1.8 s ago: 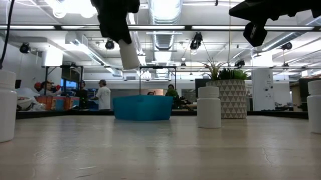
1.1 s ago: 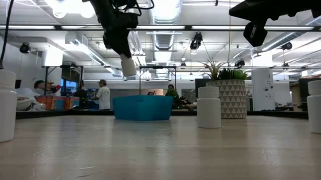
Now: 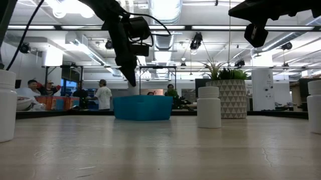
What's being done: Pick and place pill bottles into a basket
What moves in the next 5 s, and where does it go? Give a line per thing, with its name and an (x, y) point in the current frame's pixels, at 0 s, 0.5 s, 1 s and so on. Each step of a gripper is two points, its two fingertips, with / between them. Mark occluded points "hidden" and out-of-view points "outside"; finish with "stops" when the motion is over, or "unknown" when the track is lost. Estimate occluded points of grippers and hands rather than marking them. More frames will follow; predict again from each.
robot's left gripper: (133, 84)/(133, 85) (136, 90)/(134, 91) (137, 93)/(136, 94) (137, 93)/(136, 94) (138, 93)/(137, 94) (138, 93)/(137, 94) (139, 93)/(137, 94) (138, 93)/(136, 93) (135, 74)/(135, 73) (126, 55)/(128, 52) (119, 32)/(120, 24)

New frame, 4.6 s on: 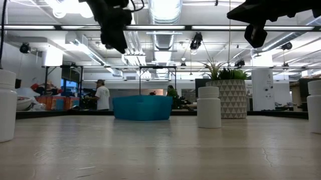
robot's left gripper: (123, 52)/(125, 48) (117, 27)/(118, 16) (97, 16)/outside (65, 24)/(71, 2) outside (30, 8)/outside (24, 33)/outside (21, 59)/outside (32, 72)/outside (30, 94)/outside (17, 93)/outside
robot's right gripper: (228, 17)/(228, 17) (229, 15)/(229, 15) (230, 14)/(230, 14) (233, 10)/(233, 10) (233, 10)/(233, 10) (233, 10)/(233, 10) (231, 11)/(231, 11) (230, 12)/(230, 12) stops

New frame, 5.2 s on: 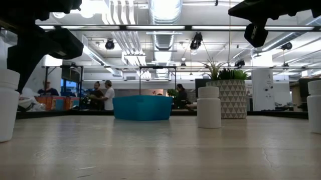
white pill bottle: (5, 105) (9, 90) (31, 75) (77, 63) (124, 51) (139, 60) (143, 78) hidden hidden hidden hidden
robot's left gripper: (15, 92)/outside (16, 89)/outside (47, 64)/(19, 54) (90, 47)/(80, 38) (126, 47)/(126, 41) (137, 54)/(137, 52) (142, 72)/(142, 71) (140, 90)/(140, 90) (140, 93)/(140, 93) stops

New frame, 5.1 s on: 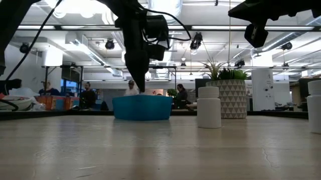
robot's left gripper: (141, 90)/(141, 90) (142, 74)/(141, 70) (160, 54)/(159, 48) (163, 47)/(164, 38) (160, 28)/(159, 16) (155, 21)/(153, 7) (154, 20)/(152, 5) (154, 20)/(152, 5) (154, 20)/(151, 5) (152, 21)/(149, 6) (152, 21)/(149, 6)
robot's right gripper: (229, 15)/(229, 15) (230, 14)/(230, 14) (243, 14)/(243, 14) (279, 13)/(278, 27) (300, 33)/(297, 48) (320, 53)/outside outside (320, 74)/outside (320, 96)/(320, 102) outside outside

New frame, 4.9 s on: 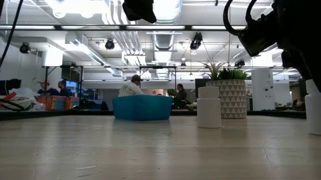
white pill bottle: (316, 107) (318, 106) (310, 76) (279, 42) (250, 13) hidden hidden hidden hidden hidden hidden
robot's left gripper: (152, 21)/(149, 6) (152, 21)/(149, 6) (152, 19)/(149, 4) (155, 14)/(149, 5) (156, 17)/(152, 11) outside outside outside outside outside outside
robot's right gripper: outside outside (319, 69)/(316, 78) (272, 21)/(269, 34) (254, 4)/(254, 16) outside outside outside outside outside outside

